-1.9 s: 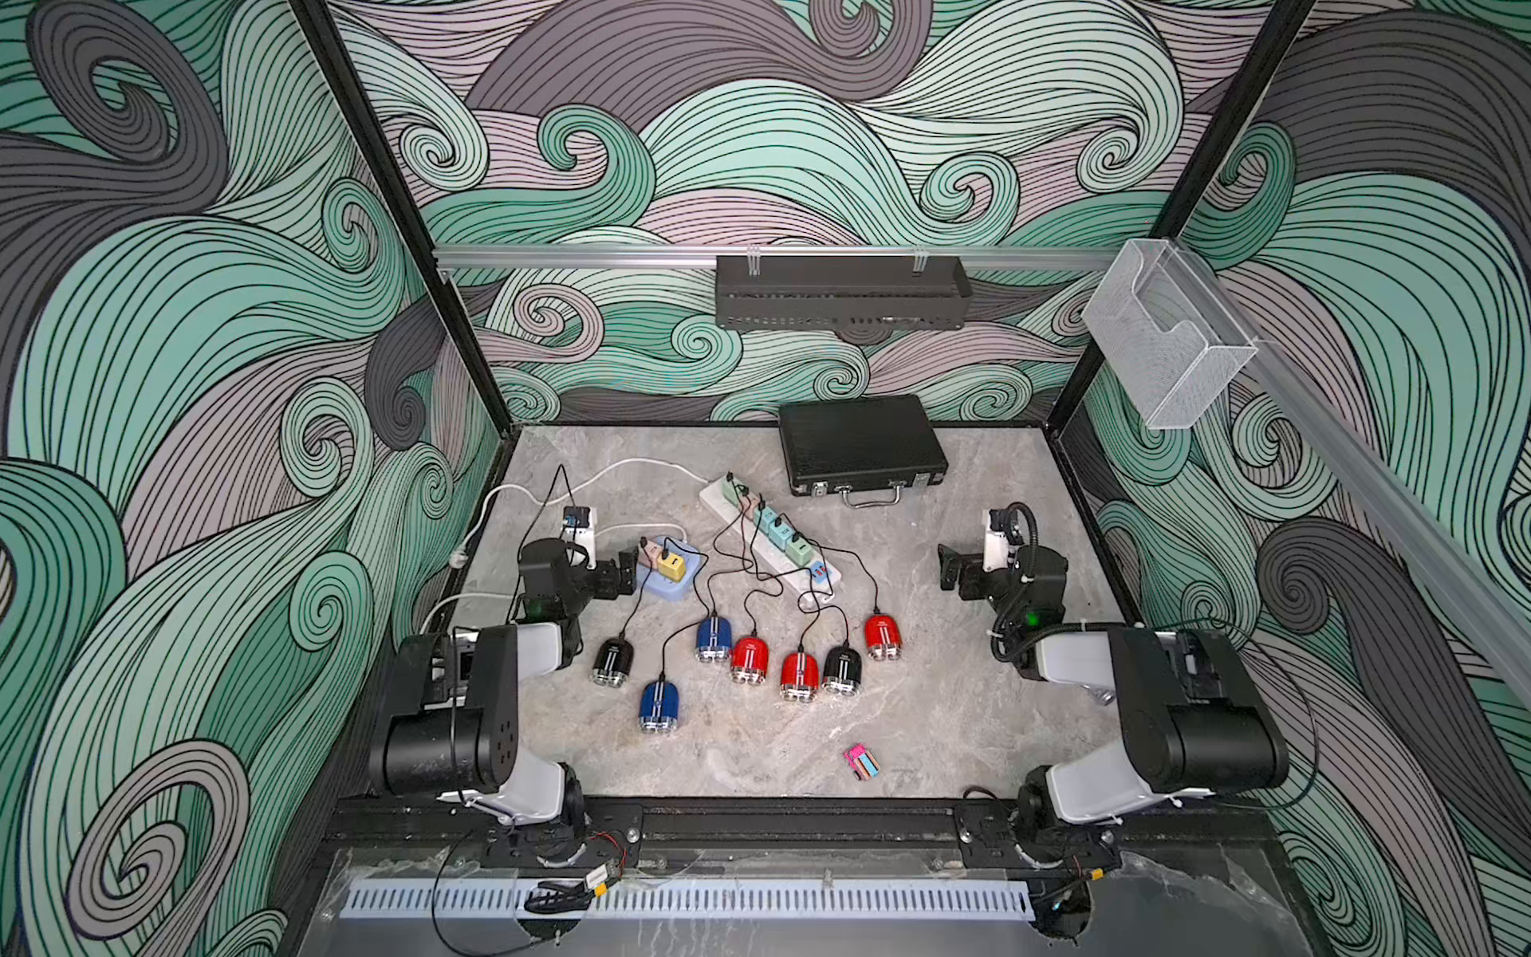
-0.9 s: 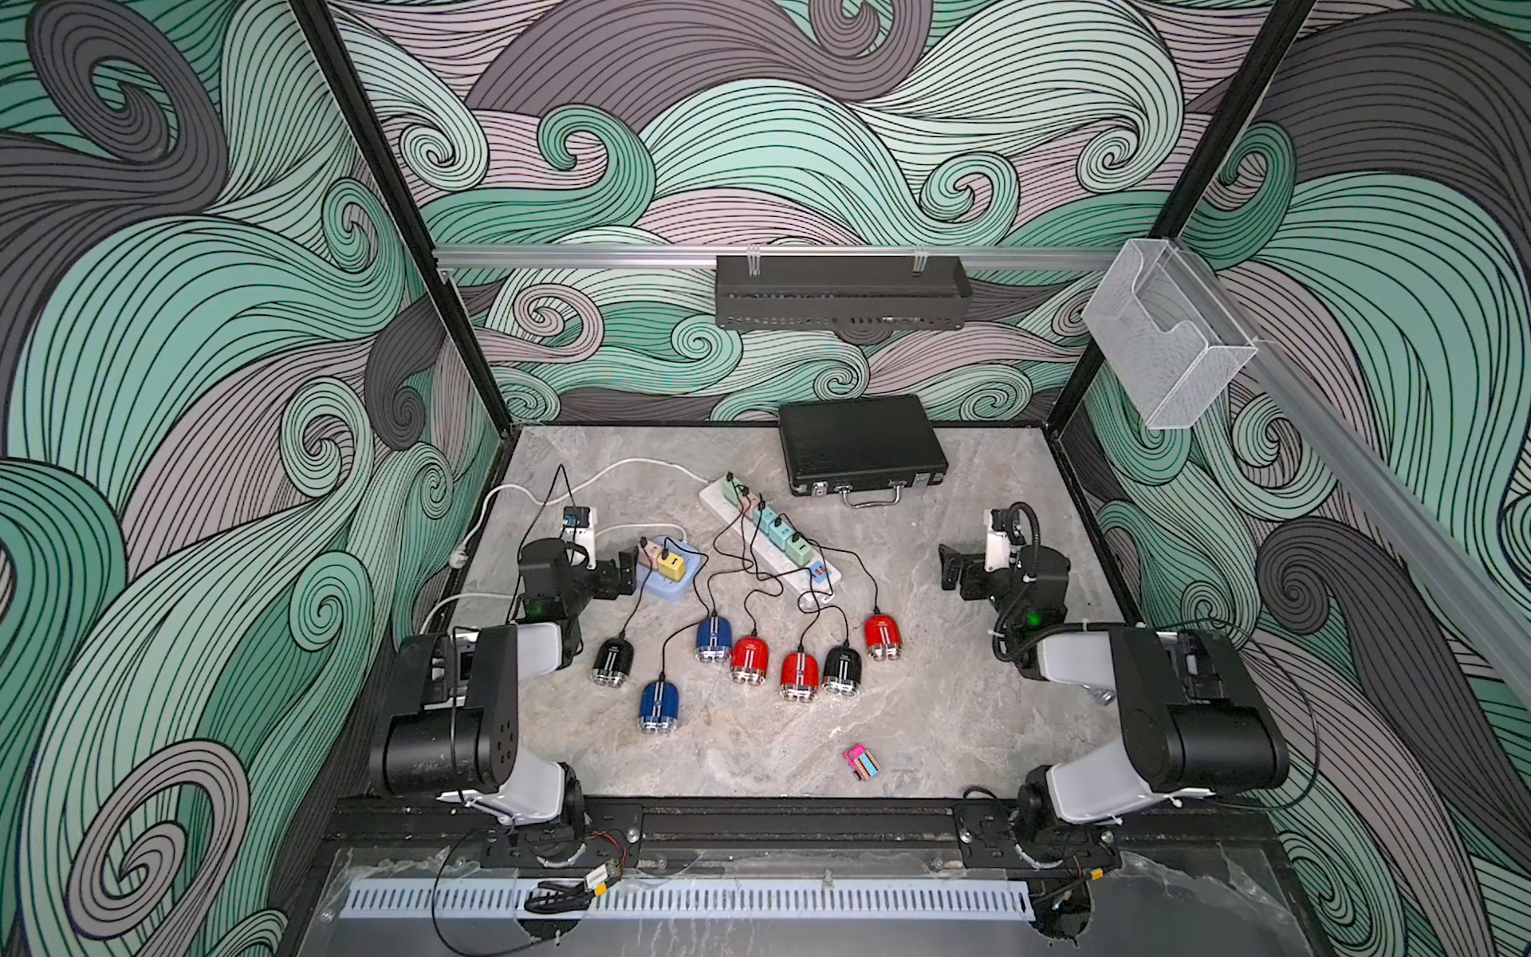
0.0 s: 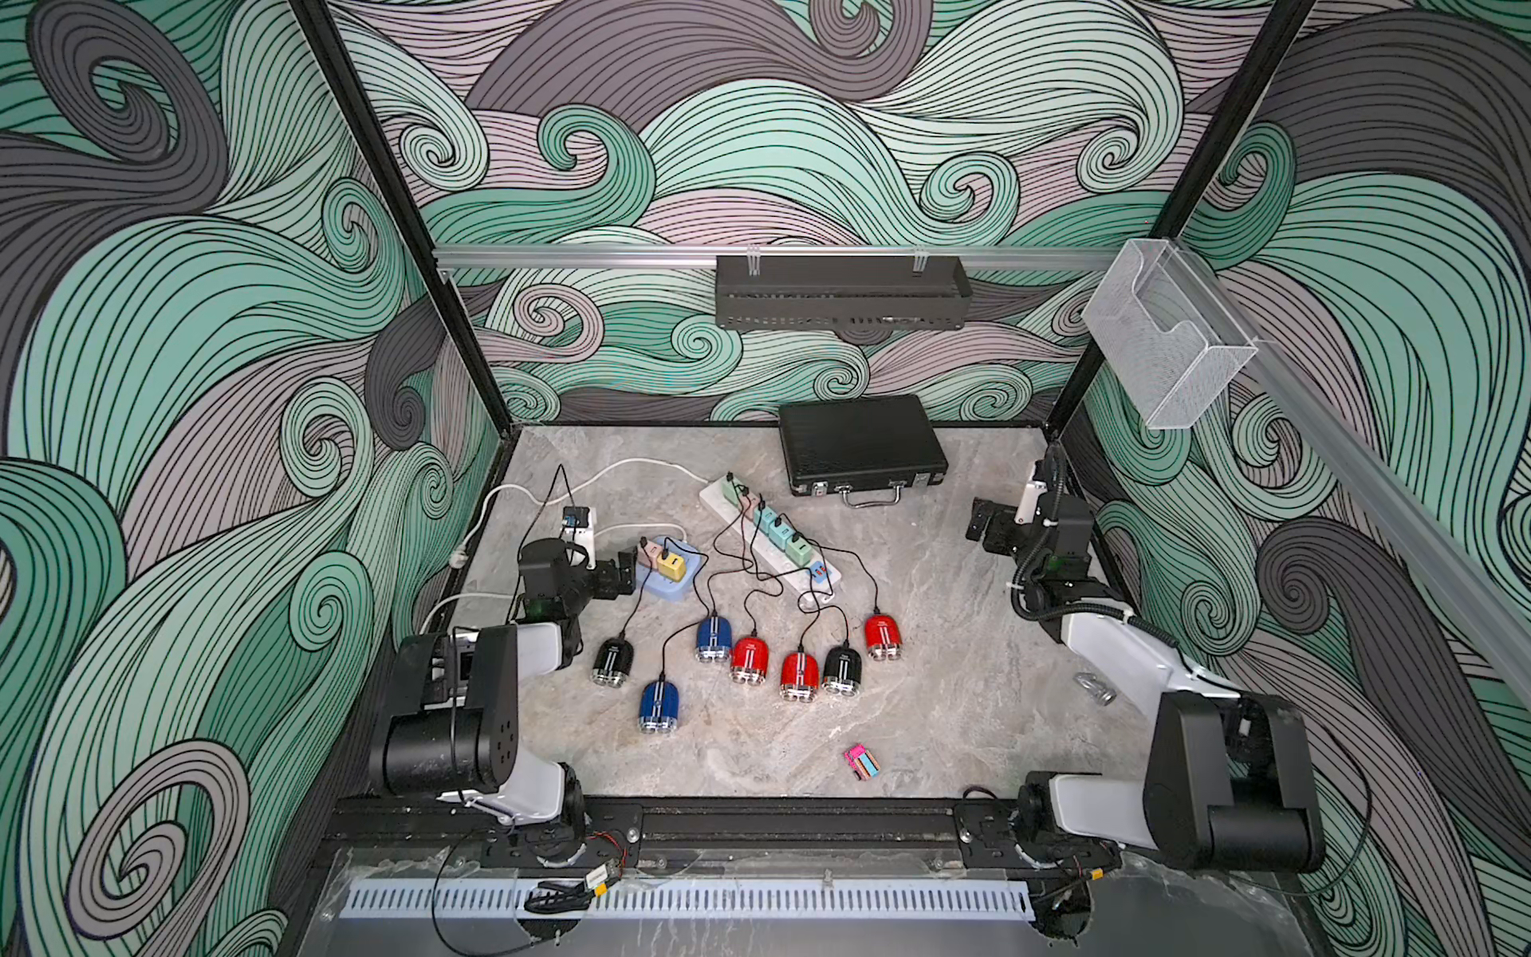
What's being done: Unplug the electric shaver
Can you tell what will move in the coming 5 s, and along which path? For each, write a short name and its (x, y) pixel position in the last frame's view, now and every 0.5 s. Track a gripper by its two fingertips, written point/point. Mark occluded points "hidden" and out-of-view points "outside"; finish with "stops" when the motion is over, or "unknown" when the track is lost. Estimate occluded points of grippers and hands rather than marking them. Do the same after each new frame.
robot's left gripper: (583, 548)/(634, 551) (576, 541)/(629, 543) (547, 522)/(604, 502) (578, 517)/(636, 495) (613, 549)/(667, 535) (661, 577)/(715, 572) (739, 581)/(794, 587) (801, 592)/(855, 603) (864, 611)/(915, 627) (866, 630)/(913, 644) (873, 630)/(918, 643)
robot's right gripper: (976, 501)/(1035, 513) (969, 497)/(1028, 520) (916, 506)/(979, 514) (894, 530)/(954, 528) (875, 559)/(929, 549) (877, 579)/(926, 572) (887, 595)/(934, 593) (913, 594)/(960, 601) (942, 581)/(987, 595) (968, 581)/(1009, 599) (963, 586)/(1003, 604)

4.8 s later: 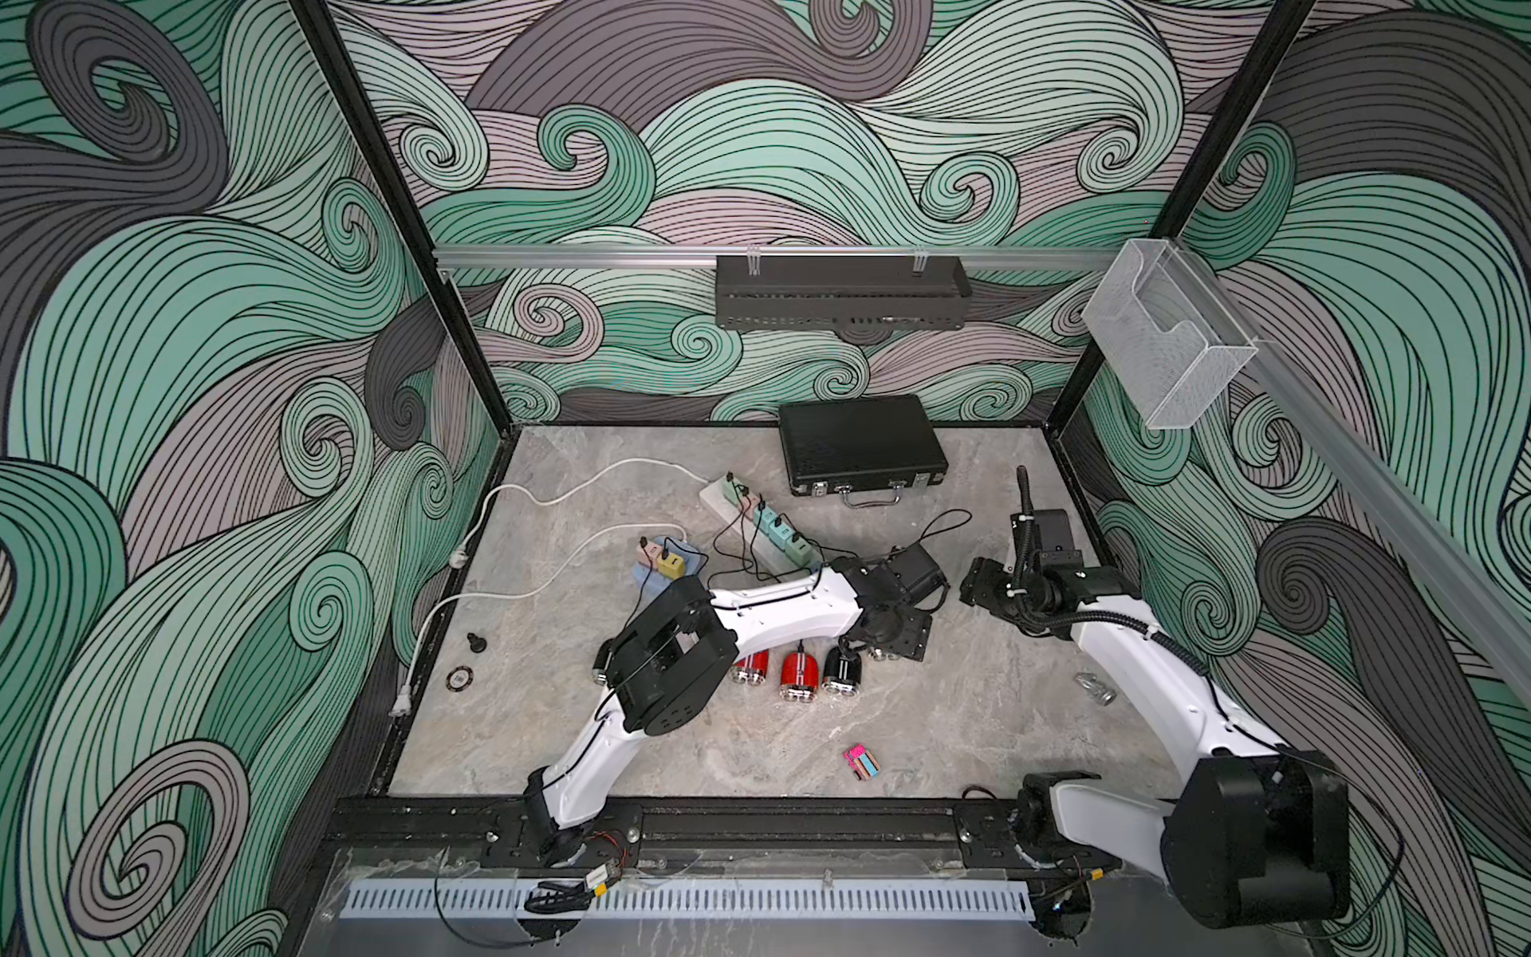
red electric shaver: (883, 636) hidden hidden hidden hidden hidden (902, 622) stops
robot's right gripper: (963, 587)/(1004, 605) (963, 586)/(1003, 604) (962, 591)/(1002, 610) (960, 591)/(1000, 611) (956, 596)/(996, 615) (952, 588)/(986, 608) (935, 577)/(957, 596) (918, 577)/(932, 593) (914, 576)/(921, 587) (909, 576)/(914, 583) (907, 576)/(909, 580)

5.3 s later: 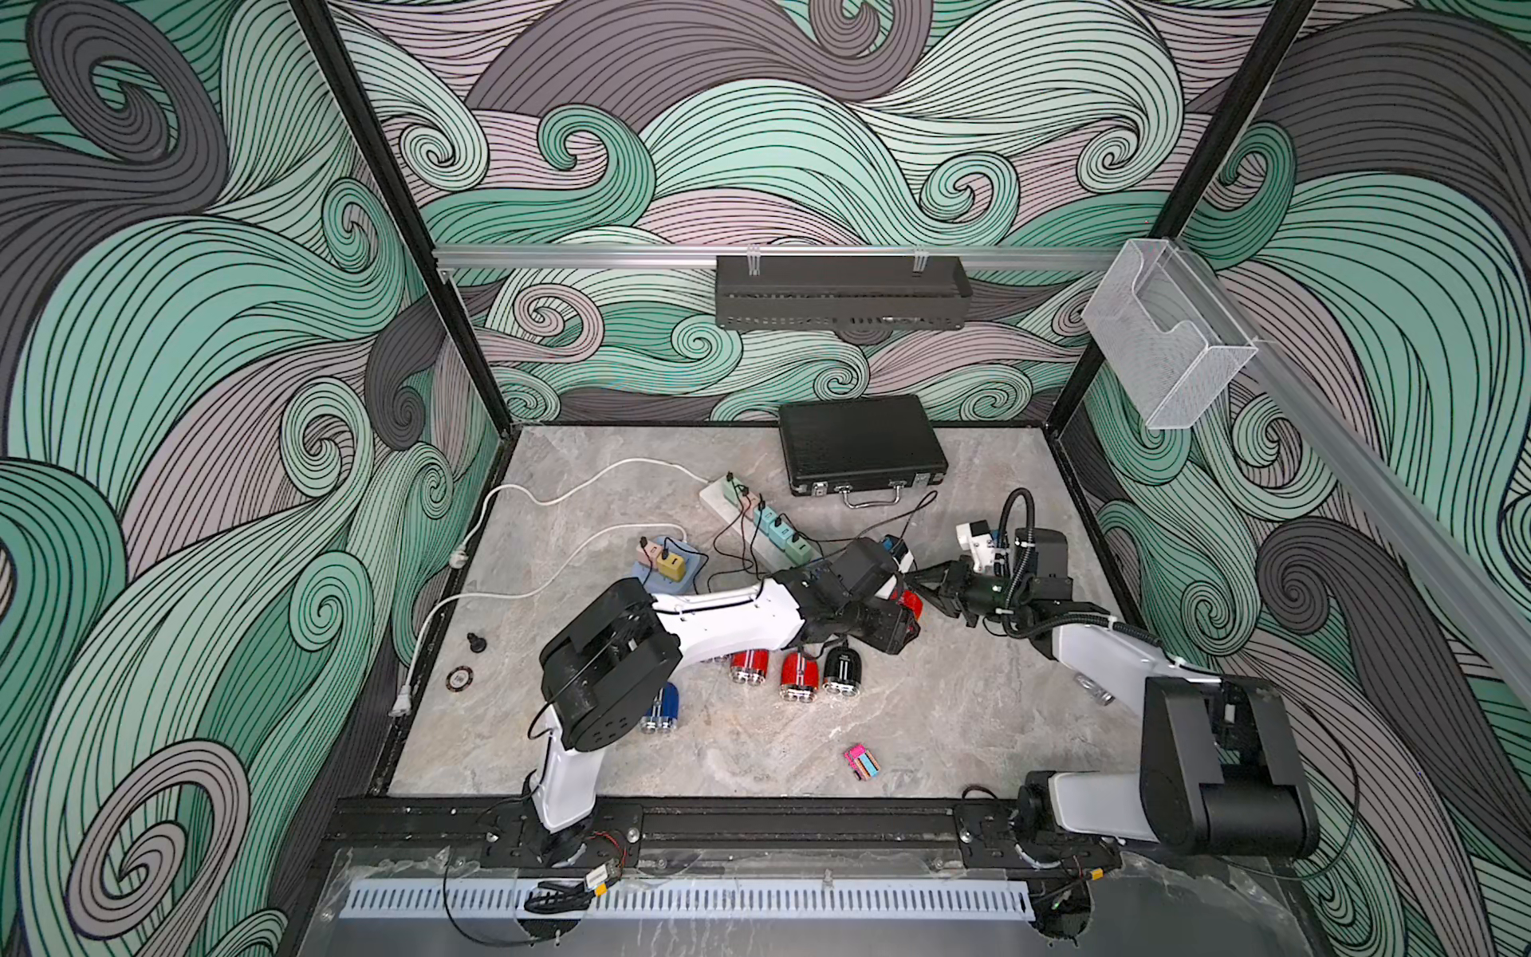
robot's right gripper: (904, 577)/(906, 581) (903, 579)/(904, 580) (903, 573)/(904, 575) (903, 571)/(904, 572) (903, 567)/(904, 569) (904, 566)/(906, 567) (919, 538)/(921, 539) (914, 559)/(915, 560) (904, 570)/(906, 572) stops

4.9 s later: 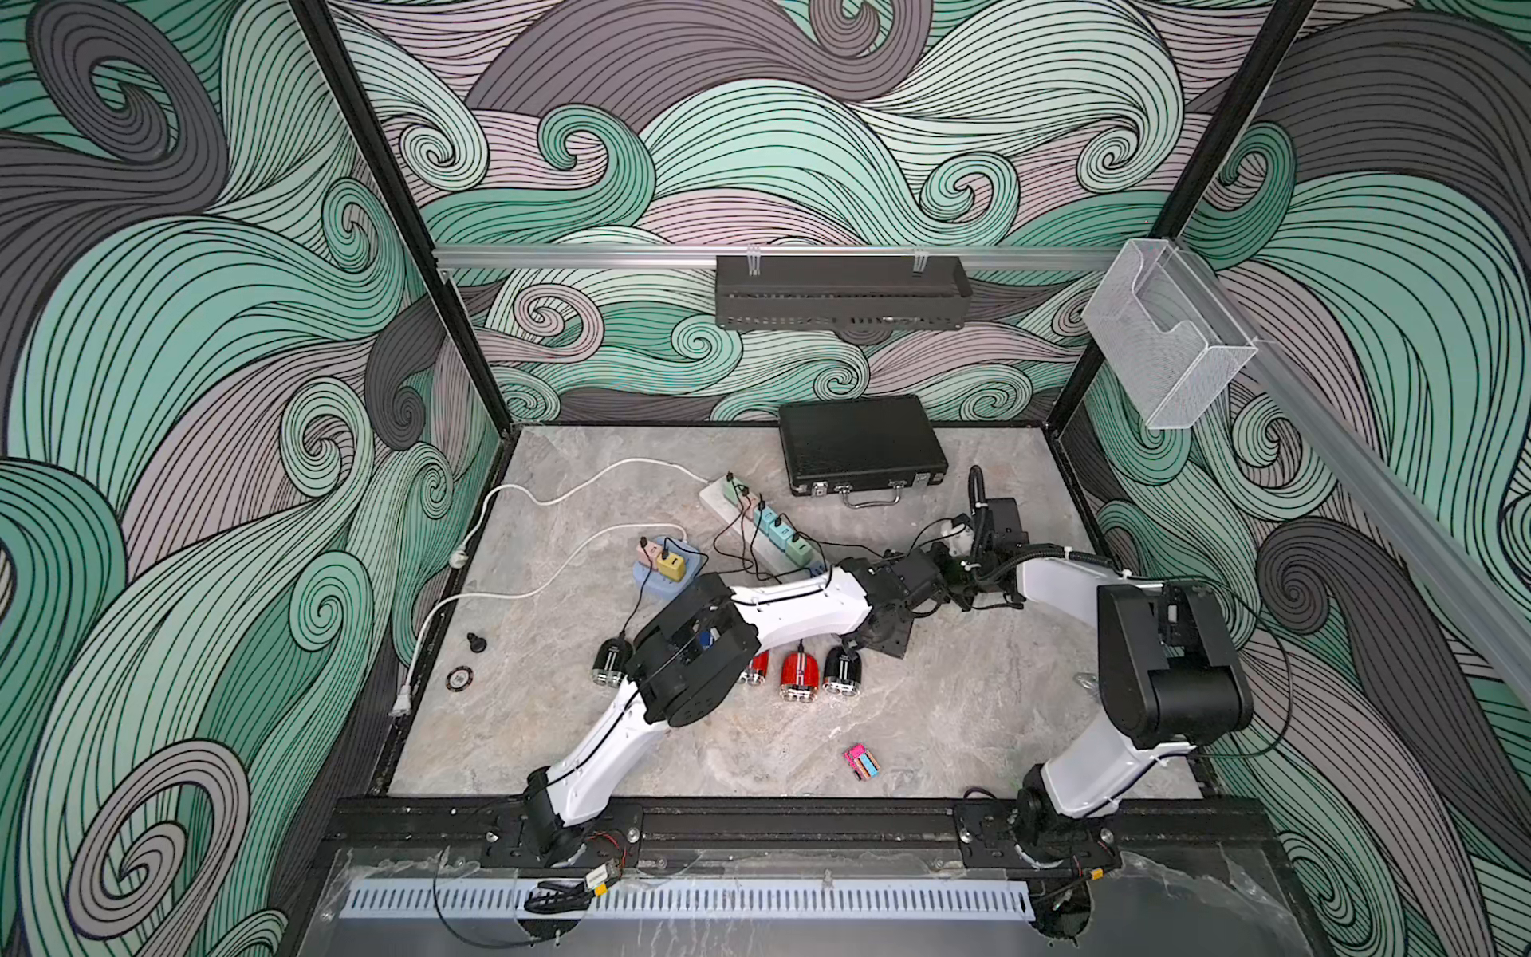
robot's left gripper: (863, 631)/(894, 640) (860, 632)/(891, 642) (858, 632)/(893, 644) (859, 630)/(895, 642) (855, 599)/(888, 609) (766, 564)/(796, 566) (762, 558)/(788, 557) stops
robot's right gripper: (904, 581)/(906, 583) (904, 580)/(907, 583) (903, 579)/(906, 582) (902, 581)/(905, 583) (899, 585)/(903, 589) (896, 588)/(906, 596) (888, 577)/(903, 586) (832, 537)/(845, 539) (833, 560)/(845, 561) (828, 556)/(840, 557) (814, 551)/(825, 554)

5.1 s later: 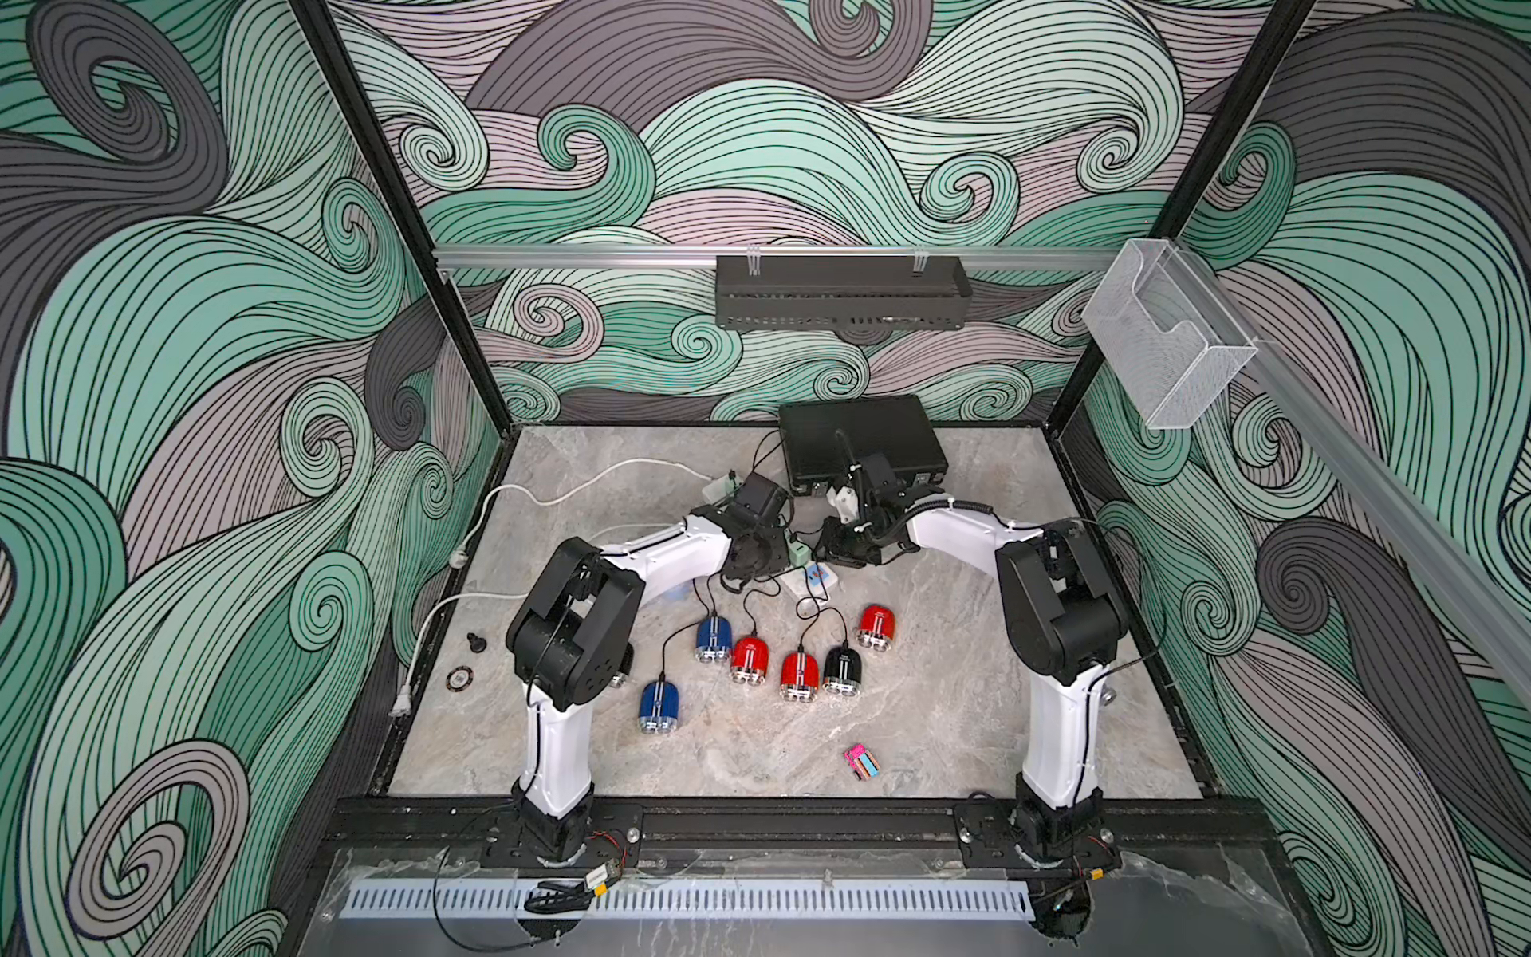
black charging cable: (849, 545) (854, 545) (854, 545) (851, 543) (849, 543) (849, 543) (849, 545) (849, 545) hidden (871, 519) hidden
robot's right gripper: (812, 557)/(824, 560) (805, 564)/(818, 565) (797, 561)/(810, 561) (792, 556)/(807, 556) (784, 554)/(803, 549) (784, 552)/(799, 547) (787, 551)/(799, 545) (792, 550)/(804, 545) (806, 535)/(819, 530) (893, 519)/(907, 521) (940, 539)/(954, 544)

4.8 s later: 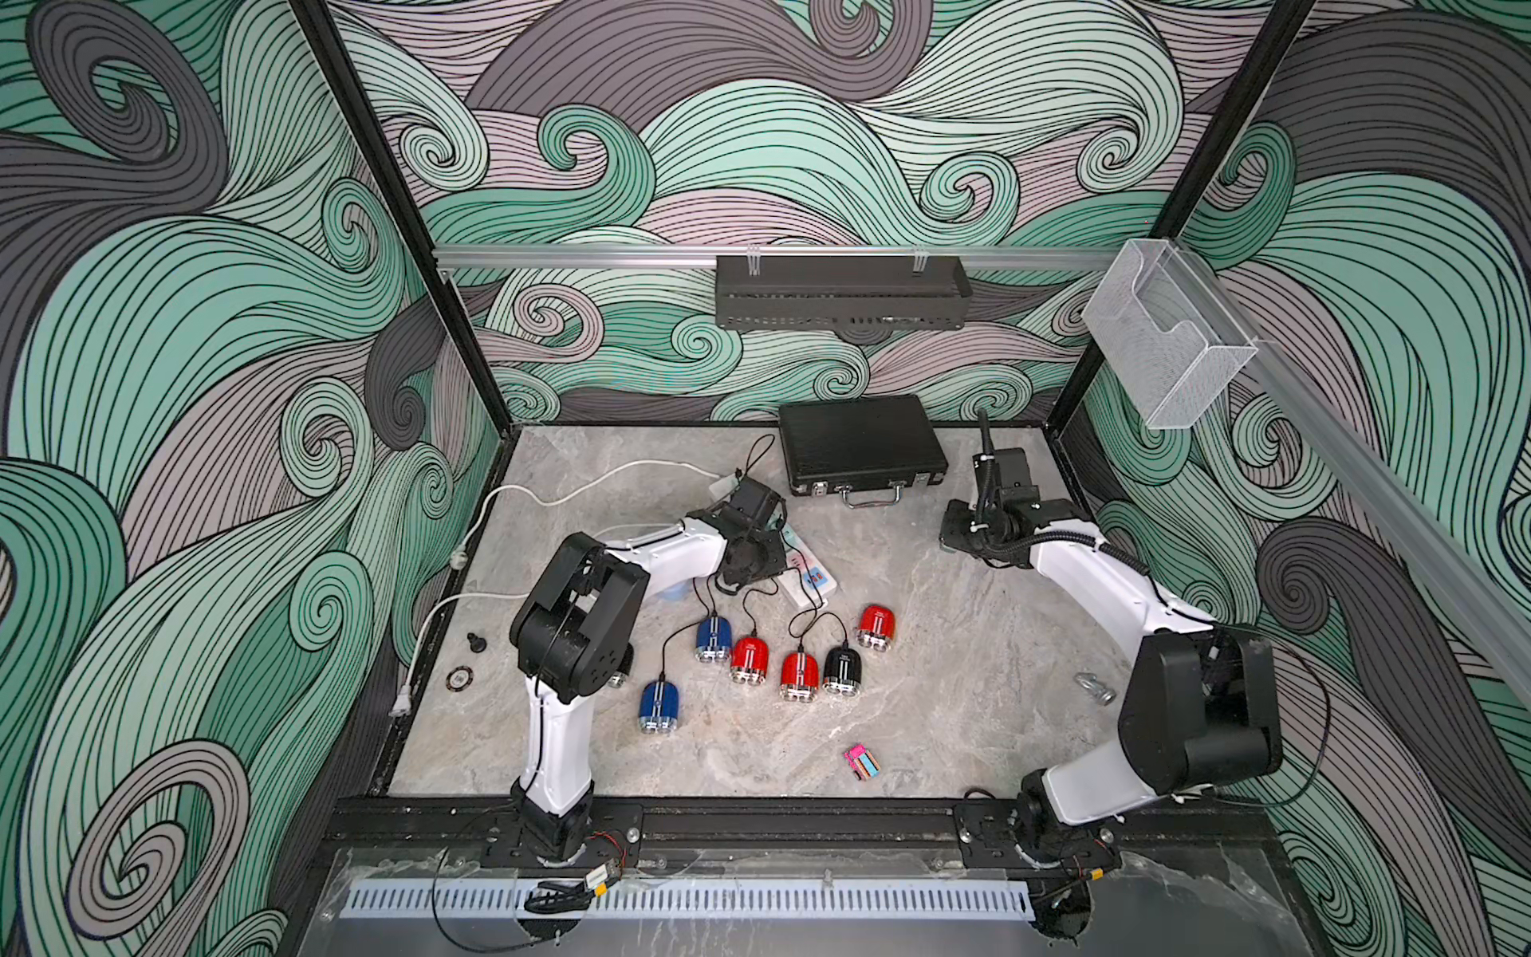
black charging cable: hidden (923, 538) (896, 518) (890, 514) (890, 514) (890, 514) (890, 514) (893, 516) (911, 528) (920, 535) (922, 537)
green charger plug: hidden (911, 550) (880, 534) stops
robot's left gripper: (763, 570)/(778, 565) (764, 573)/(779, 568) (764, 574)/(780, 570) (764, 575)/(779, 570) (766, 566)/(782, 562) (768, 557)/(785, 553) (769, 552)/(789, 549) (768, 561)/(802, 557) (783, 569)/(819, 568) (813, 601)/(856, 609) (831, 655)/(872, 670)
robot's right gripper: (945, 531)/(960, 535) (906, 540)/(918, 546) (872, 524)/(882, 531) (864, 521)/(873, 529) (864, 524)/(875, 533) (866, 529)/(878, 540) (865, 530)/(882, 543) (869, 534)/(889, 550) (878, 550)/(900, 566) (899, 568)/(924, 582) (907, 582)/(935, 594)

